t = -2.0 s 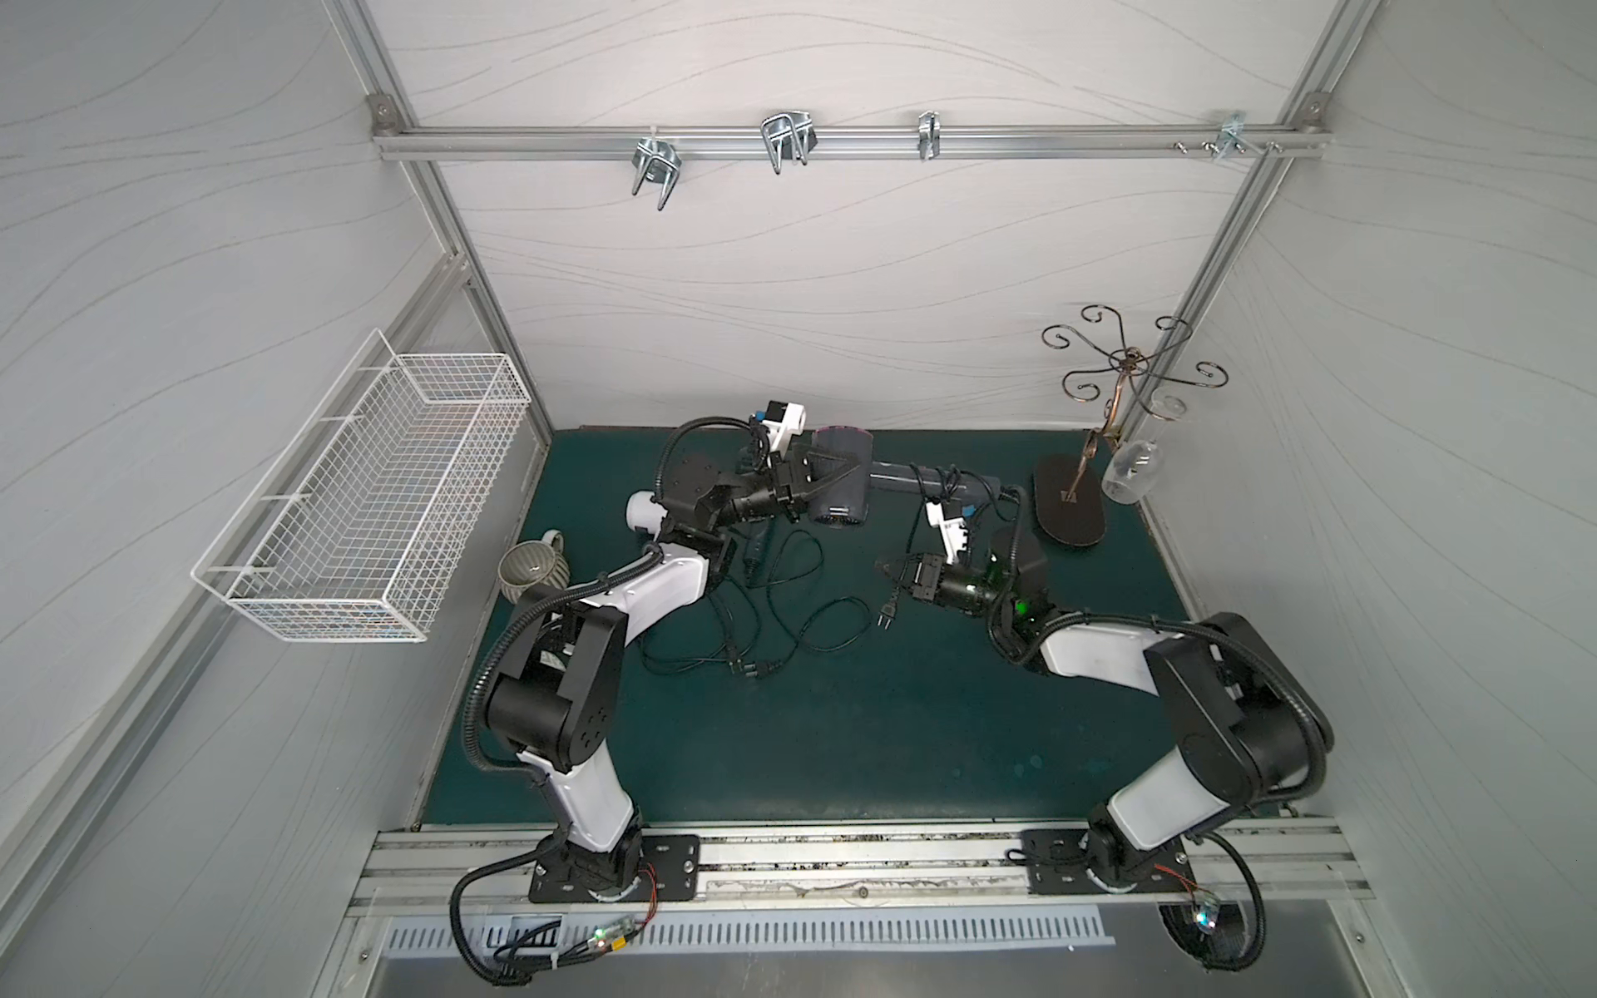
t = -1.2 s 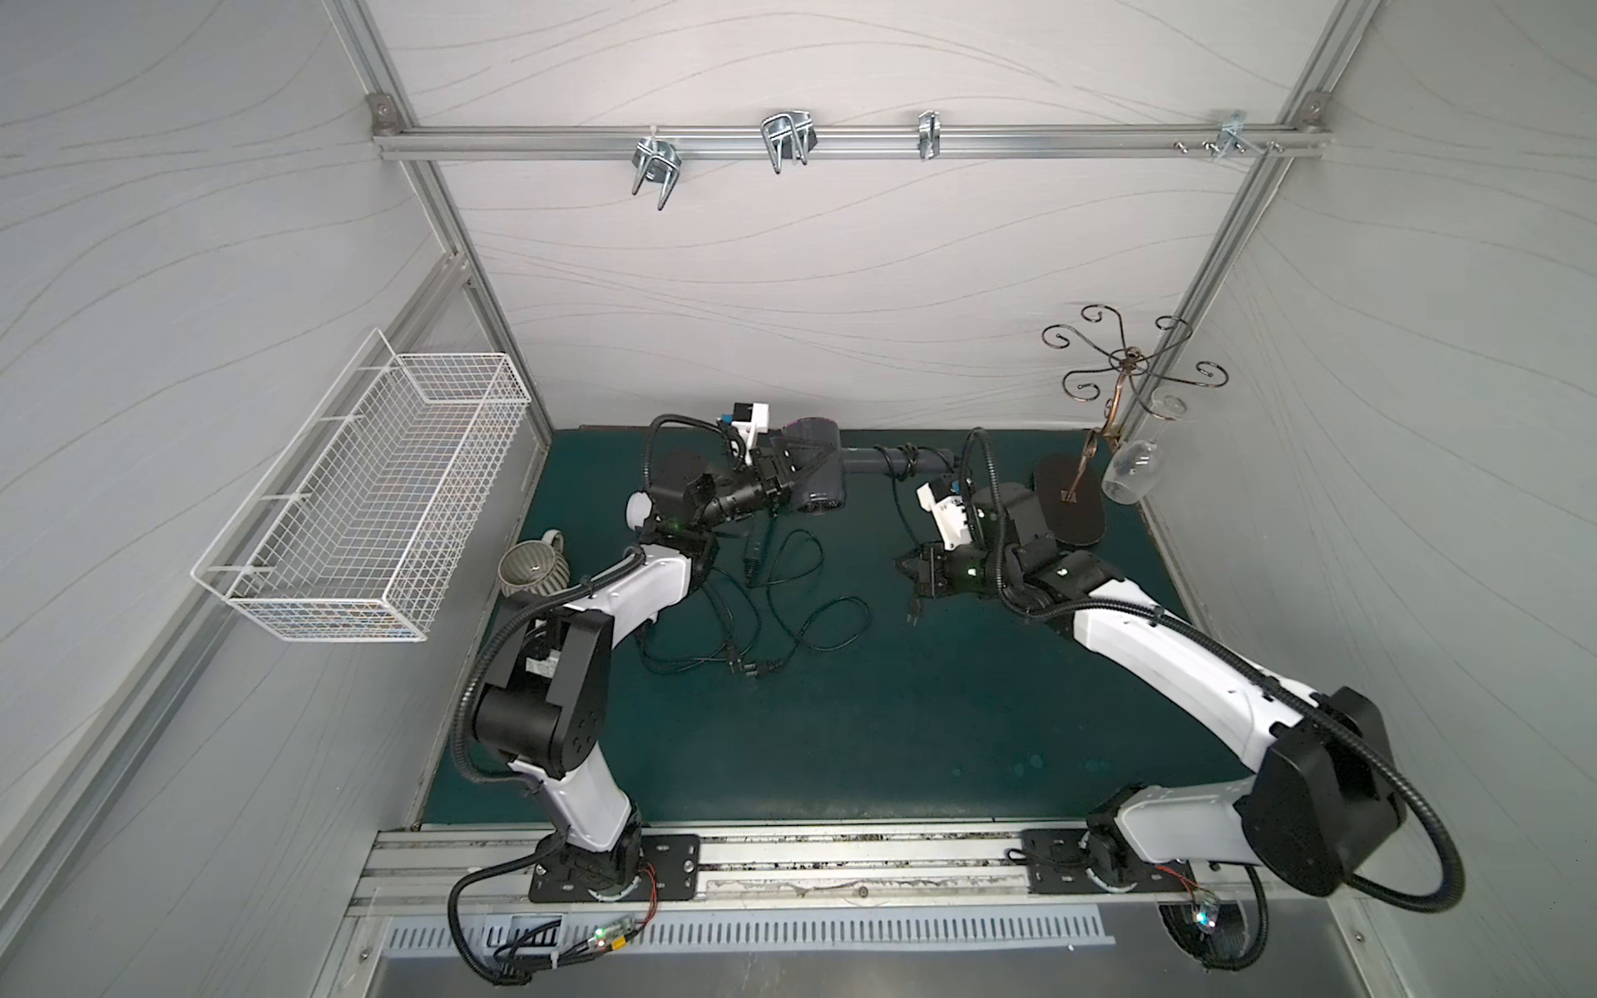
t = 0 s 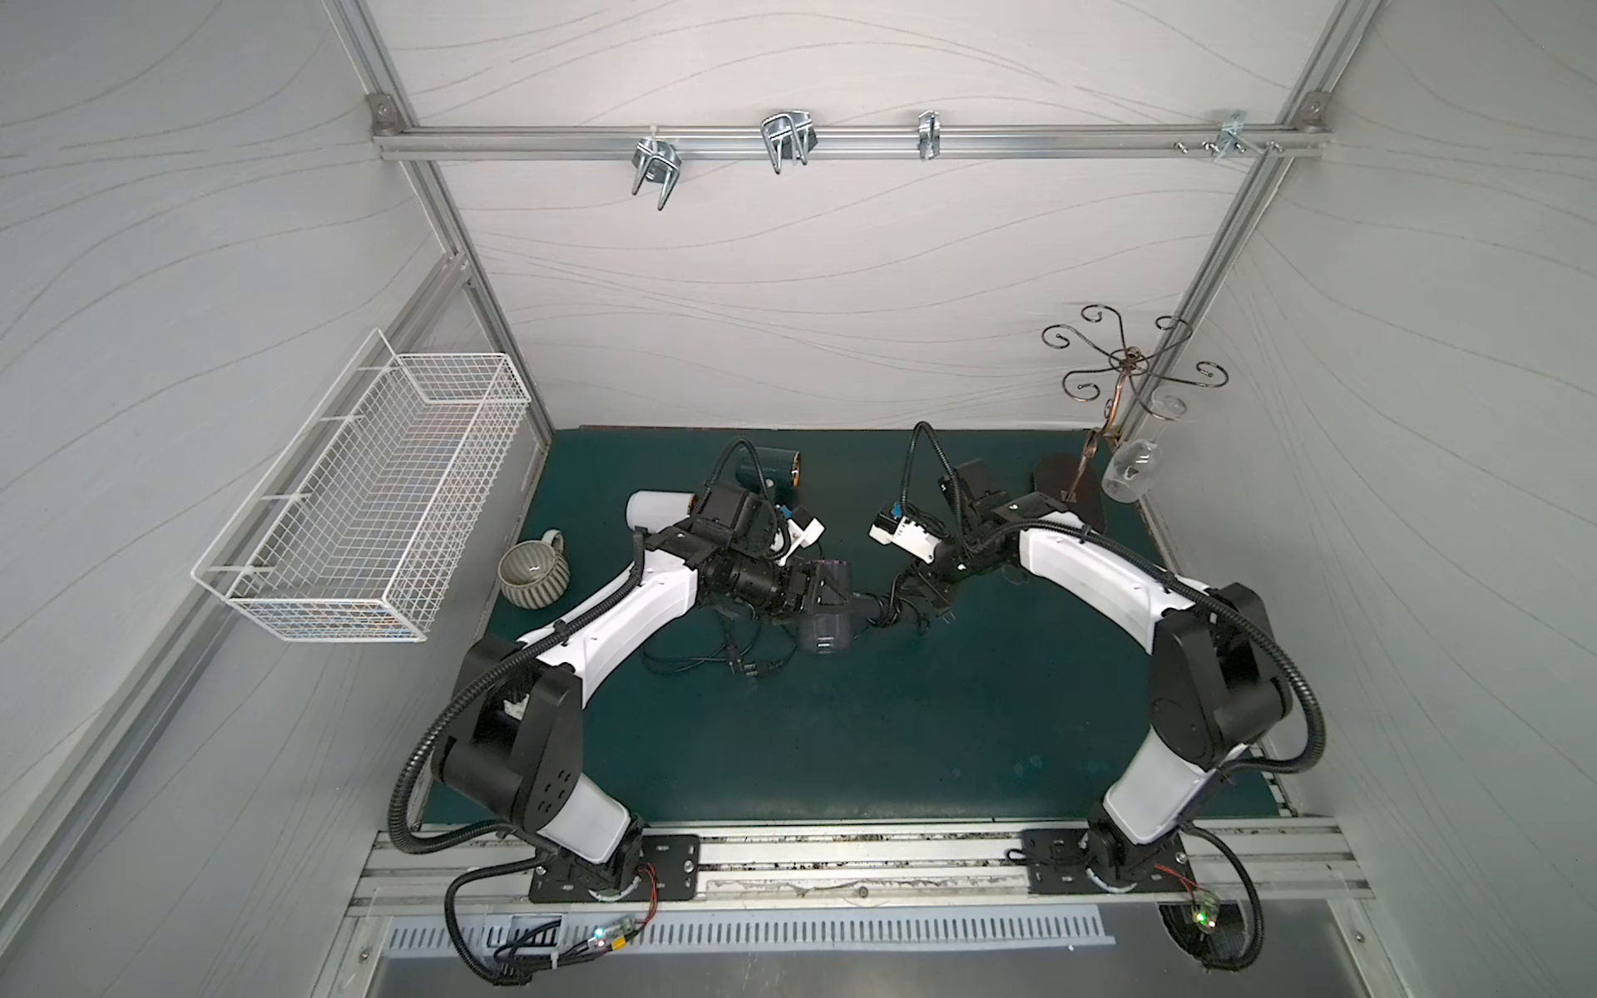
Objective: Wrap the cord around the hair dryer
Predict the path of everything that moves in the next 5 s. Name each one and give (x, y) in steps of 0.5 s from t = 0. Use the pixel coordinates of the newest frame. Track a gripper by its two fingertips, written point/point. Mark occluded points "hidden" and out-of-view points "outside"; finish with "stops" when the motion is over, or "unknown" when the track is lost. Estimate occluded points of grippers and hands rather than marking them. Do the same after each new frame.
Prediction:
dark gray hair dryer: (851, 609) (855, 615) (862, 624) (877, 636) (891, 641) (895, 639) (900, 639) stops
left gripper: (838, 599)/(831, 616) (843, 603)/(835, 621) (847, 610)/(840, 627) (860, 615)/(851, 633) (871, 610)/(861, 630) (879, 605)/(869, 625) (883, 600)/(873, 622) stops
right gripper: (893, 606)/(903, 614) (893, 593)/(903, 603) (885, 608)/(897, 618) (895, 619)/(910, 631) (904, 629)/(919, 642) (910, 637)/(925, 648) (921, 633)/(936, 645) (931, 623)/(946, 636) stops

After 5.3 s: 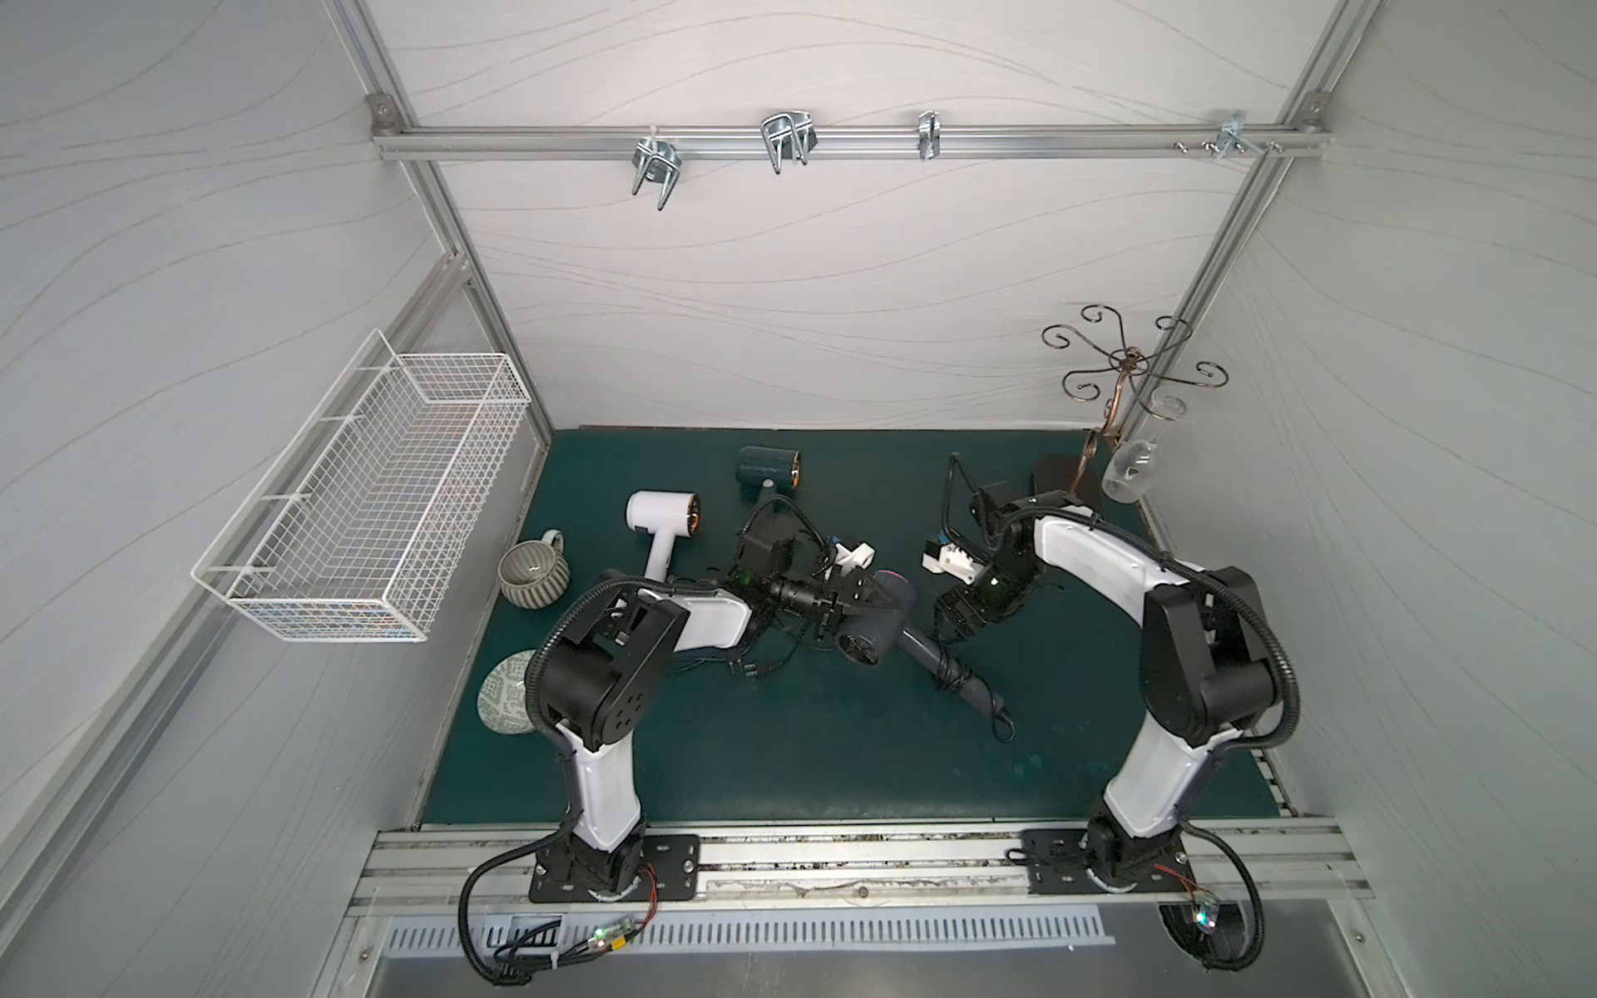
dark gray hair dryer: (908, 641) (910, 636) (912, 632) (913, 628) (913, 623) (913, 617) (913, 614) (911, 614) (910, 615) (908, 616) (923, 599)
left gripper: (891, 604)/(881, 626) (891, 601)/(881, 622) (891, 598)/(881, 619) (891, 595)/(881, 615) (890, 591)/(880, 611) (888, 585)/(878, 606) (886, 581)/(876, 604) stops
right gripper: (936, 621)/(951, 641) (941, 615)/(953, 637) (945, 608)/(954, 634) (950, 601)/(957, 629) (954, 593)/(959, 623) (955, 586)/(961, 614) (953, 579)/(963, 604) (928, 624)/(945, 647) (917, 639)/(938, 659) (911, 644)/(933, 659) (919, 627)/(939, 644)

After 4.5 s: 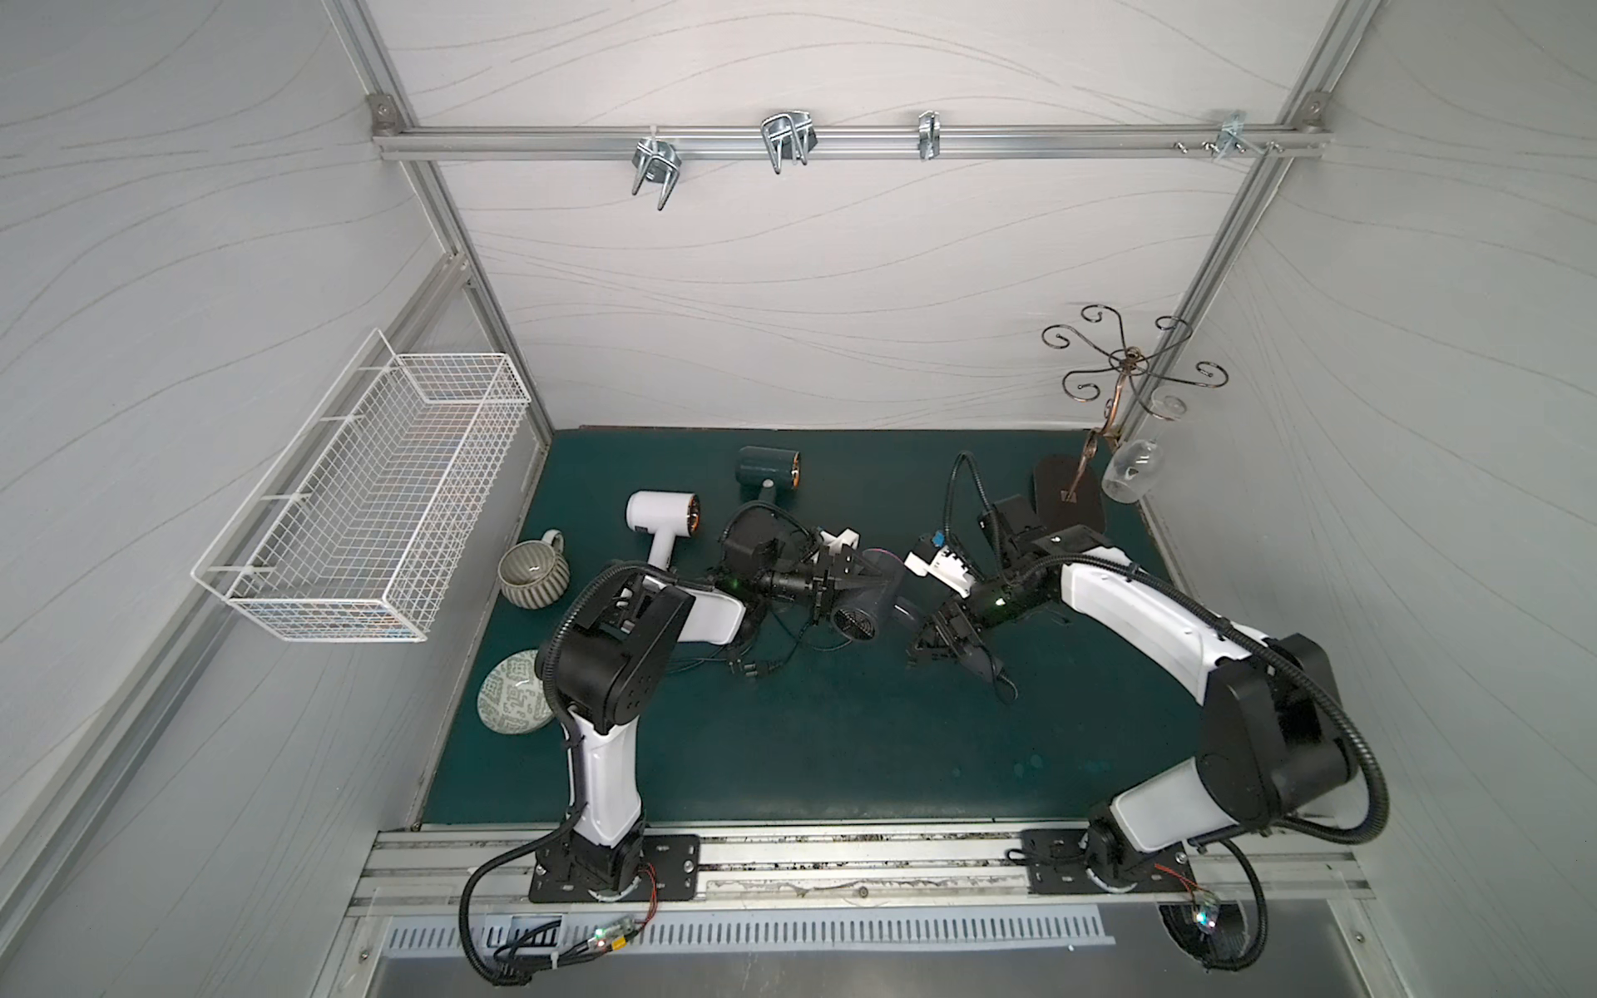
dark gray hair dryer: (908, 616) (923, 599) (937, 582) (1016, 574) (1026, 580) (1036, 585) stops
left gripper: (883, 581)/(873, 604) (887, 570)/(876, 603) (891, 560)/(878, 601) (868, 551)/(856, 589) (859, 556)/(845, 593) (850, 560)/(833, 598) (821, 546)/(803, 584) (784, 534)/(756, 563) (781, 526)/(746, 543) (783, 519)/(744, 524) (783, 514)/(746, 514)
right gripper: (911, 644)/(933, 659) (919, 627)/(939, 644) (928, 610)/(945, 630) (996, 589)/(1006, 606) (998, 588)/(1008, 609) (1000, 587)/(1010, 611) (983, 571)/(996, 601) (921, 573)/(936, 594) (914, 575)/(929, 594) (918, 576)/(933, 594) (928, 574)/(943, 591)

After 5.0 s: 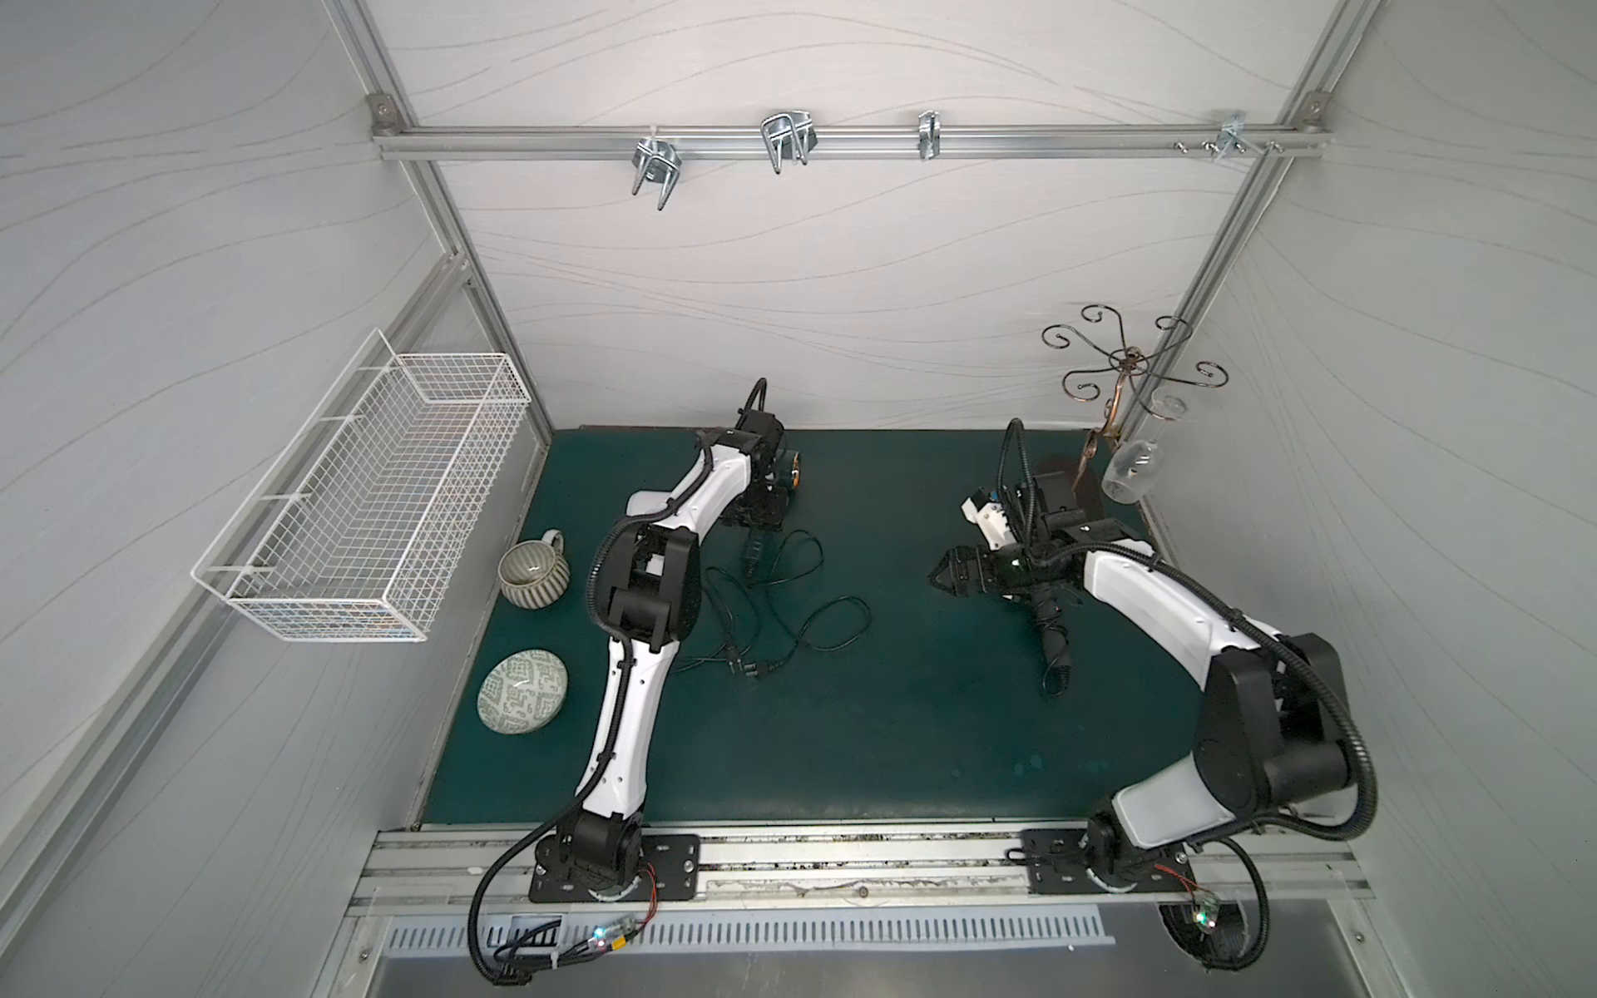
teal hair dryer: (769, 484) (769, 484) (763, 491) (769, 482) (804, 463) (836, 467) (841, 464) (841, 464) (850, 465) (876, 458) (893, 468)
left gripper: (783, 514)/(746, 514) (776, 511)/(754, 511) (767, 516)/(750, 516) (771, 515)/(753, 514) (804, 508)/(784, 505) (832, 515)/(812, 513) (836, 514)/(816, 511) (836, 514)/(816, 511) (851, 515)/(827, 524) (842, 488)/(817, 511) (808, 442)/(787, 462)
right gripper: (928, 574)/(943, 591) (931, 574)/(946, 591) (927, 571)/(942, 588) (906, 550)/(920, 568) (874, 508)/(887, 528) (849, 484)/(863, 505) (831, 482)/(843, 502) (826, 477)/(834, 495) (839, 472)/(844, 487) (871, 459)/(877, 473) (888, 468)/(896, 479)

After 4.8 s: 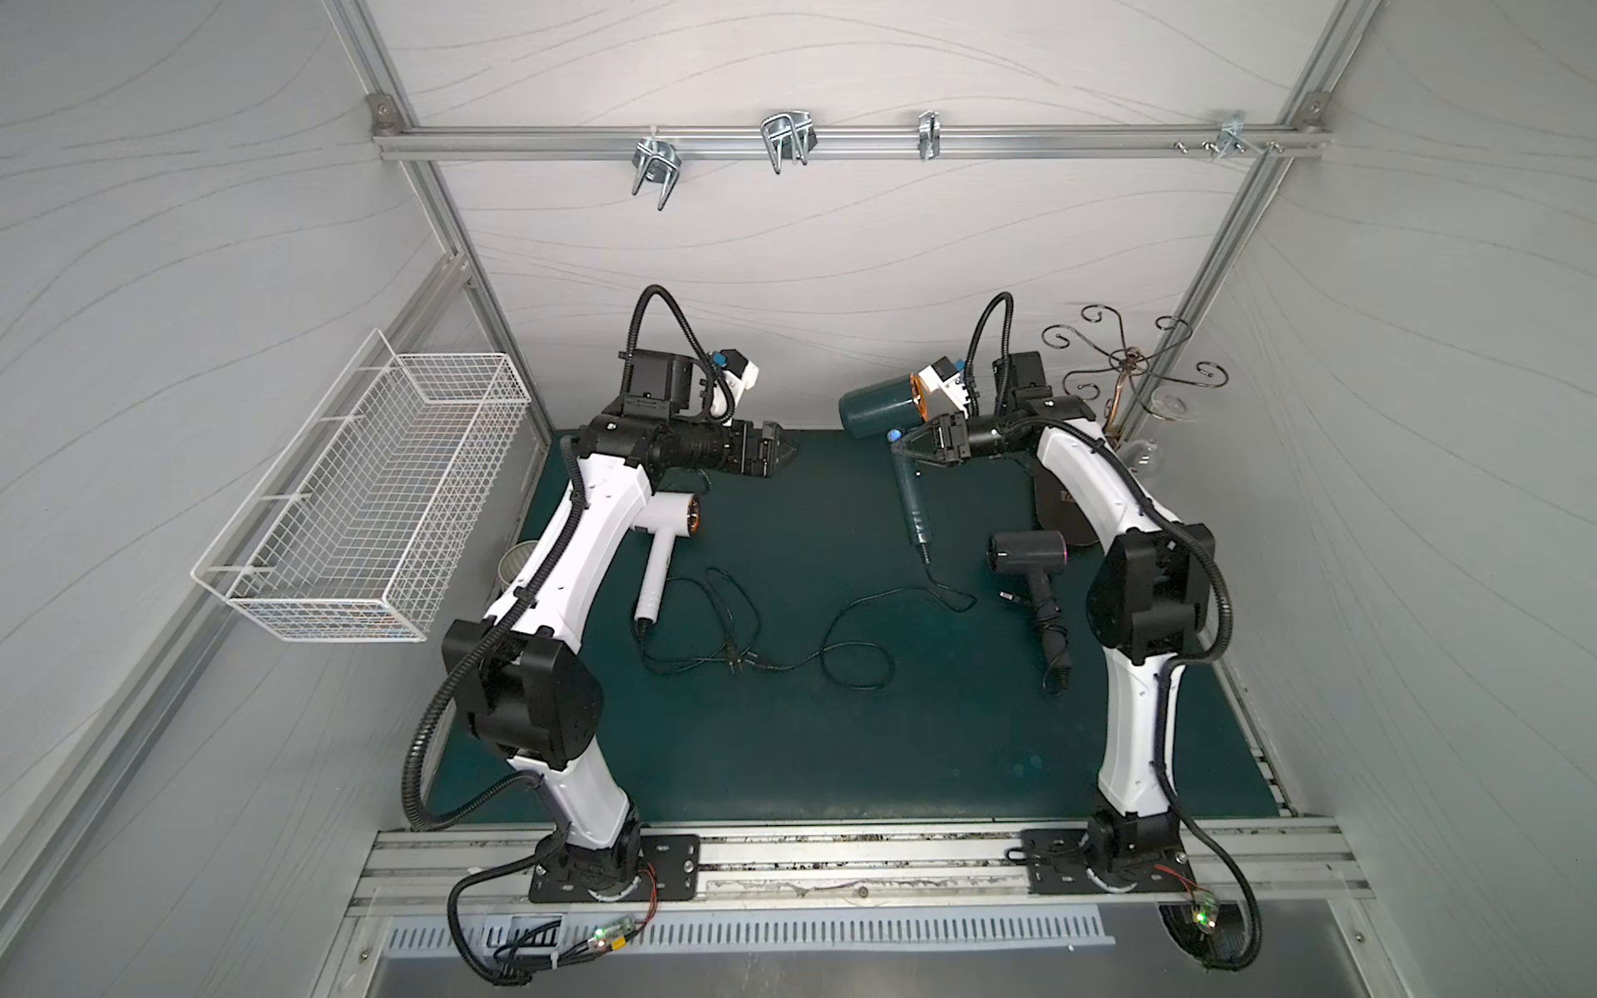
teal hair dryer: (896, 444) (888, 504) (860, 529) (844, 550) (859, 536) (863, 536) (874, 533) (881, 536) (873, 555) (832, 529) (785, 475)
left gripper: (796, 444)/(779, 462) (826, 439)/(798, 462) (824, 482)/(790, 497) (832, 518)/(794, 525) (836, 516)/(809, 519) (840, 517)/(813, 519) (850, 518)/(823, 519) (857, 525)/(830, 525) (854, 542)/(826, 542) (827, 520)/(804, 522) (787, 469)/(770, 479)
right gripper: (891, 444)/(898, 457) (883, 504)/(893, 511) (853, 529)/(865, 533) (837, 552)/(849, 555) (851, 536)/(863, 541) (852, 535)/(865, 540) (859, 530)/(872, 535) (865, 528)/(878, 531) (881, 515)/(896, 519) (916, 492)/(930, 501) (899, 573)/(917, 587)

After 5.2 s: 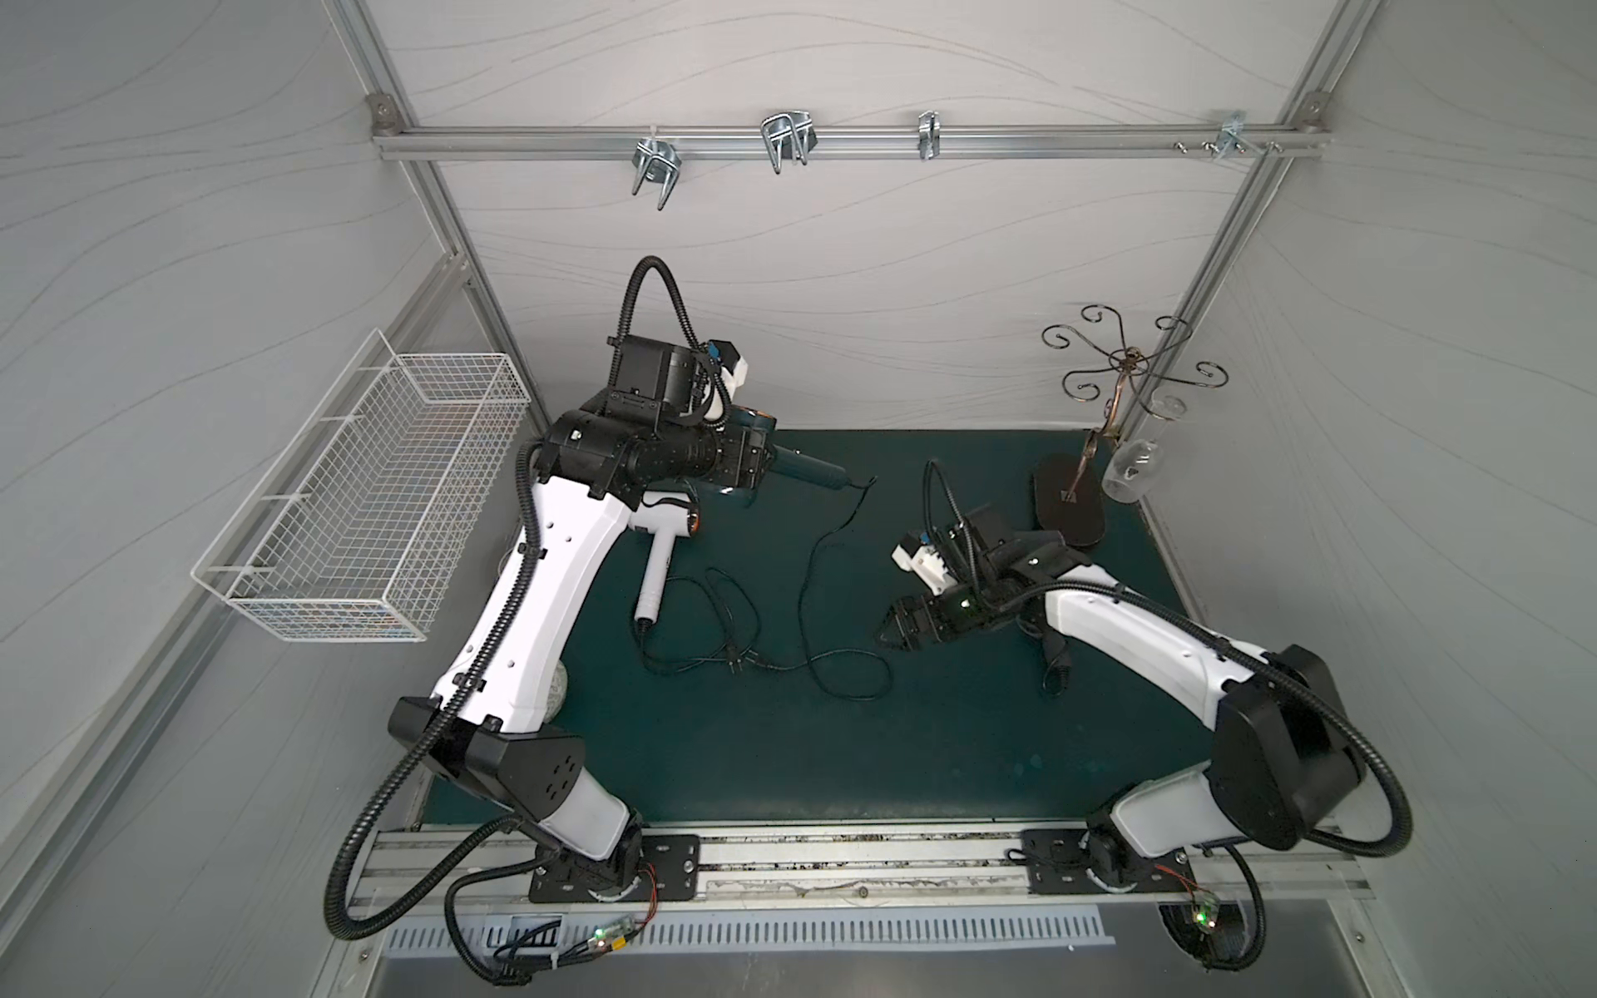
teal hair dryer: (769, 454) (759, 442) (755, 439) (755, 439) (771, 448) (808, 487) (808, 490) (808, 494) (856, 525) (886, 542) (898, 544)
left gripper: (771, 447)/(756, 462) (754, 434)/(741, 449) (750, 429)/(737, 445) (750, 427)/(737, 444) (765, 439)/(751, 454) (801, 479)/(781, 489) (797, 484)/(777, 493) (794, 489)/(774, 497) (834, 515)/(811, 517) (859, 529)/(835, 529) (868, 529)/(846, 529)
right gripper: (876, 634)/(898, 649) (843, 694)/(871, 709) (850, 700)/(867, 707) (896, 683)/(906, 685) (948, 623)/(958, 626) (971, 566)/(981, 569) (977, 538)/(986, 541) (983, 509)/(991, 514) (973, 468)/(980, 473) (933, 444)/(941, 450) (903, 429)/(911, 437)

